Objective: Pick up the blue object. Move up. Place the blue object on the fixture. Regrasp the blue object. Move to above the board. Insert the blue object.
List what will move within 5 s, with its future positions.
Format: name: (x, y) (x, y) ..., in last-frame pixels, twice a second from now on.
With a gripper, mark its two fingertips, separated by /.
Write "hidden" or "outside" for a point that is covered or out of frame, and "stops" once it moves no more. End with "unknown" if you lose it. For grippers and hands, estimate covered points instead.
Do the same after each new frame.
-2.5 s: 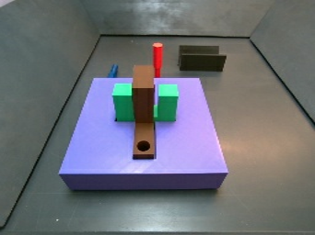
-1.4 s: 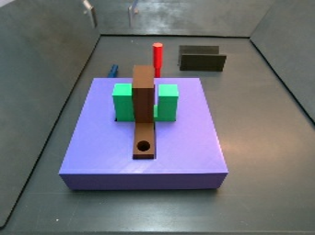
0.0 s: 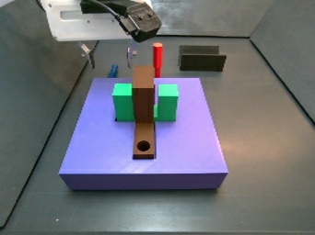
gripper: (129, 66)/(94, 68) (132, 70)/(97, 72) (132, 72)/(97, 73) (131, 74)/(97, 74) (130, 75)/(95, 75) (128, 77)/(94, 76) (123, 74)/(89, 74) (129, 78)/(96, 78) (127, 82)/(94, 81) (129, 86)/(96, 87) (120, 85)/(105, 86)

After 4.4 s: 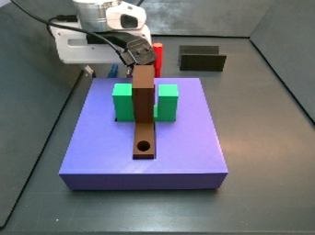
blue hexagonal peg: (113, 74) (113, 74) (111, 74) (109, 73) (109, 72) (108, 56) (124, 34) (140, 26) (159, 23) (175, 18) (186, 26)
gripper: (128, 86)/(96, 86) (120, 86)/(105, 86) (118, 86)/(103, 86) (115, 84)/(100, 84) (115, 78)/(101, 79) (116, 60)/(100, 61) (131, 39)/(116, 41) (147, 28)/(132, 29) (168, 25)/(152, 25) (184, 18)/(169, 19) (195, 27)/(180, 27)

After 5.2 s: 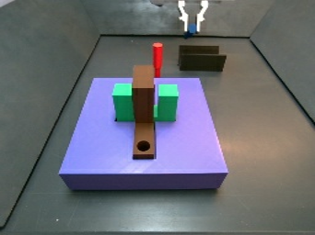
blue hexagonal peg: (190, 30) (201, 41) (207, 50) stops
gripper: (199, 32)/(185, 32) (210, 42)/(196, 43) (215, 50)/(200, 51) (225, 47)/(194, 48) (237, 16)/(201, 21) (242, 13)/(205, 16) (238, 19)/(202, 19) (229, 25)/(195, 24) (226, 26)/(193, 26) (227, 35)/(195, 36) (224, 44)/(193, 46)

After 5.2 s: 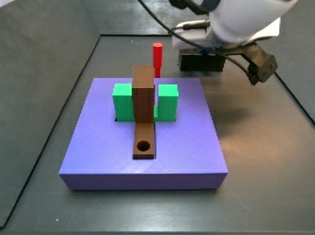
blue hexagonal peg: (206, 50) hidden hidden (207, 50) (207, 49) (211, 39) hidden hidden hidden hidden (151, 0)
gripper: (224, 46)/(193, 49) (223, 48)/(193, 51) (215, 49)/(201, 50) (217, 46)/(203, 47) (218, 46)/(204, 47) (224, 34)/(209, 35) outside outside outside outside outside

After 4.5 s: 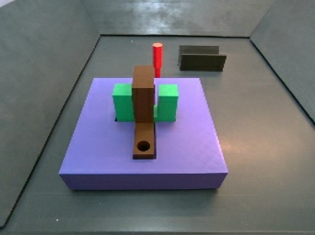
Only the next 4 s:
blue hexagonal peg: hidden (151, 0) (151, 15) (146, 38) (141, 62) (139, 85) (141, 107) (142, 122) (143, 131)
gripper: outside outside outside (156, 23)/(117, 23) (152, 52)/(115, 53) (157, 73)/(124, 74) (153, 100)/(121, 101) (156, 111)/(126, 112) (155, 124)/(127, 124)

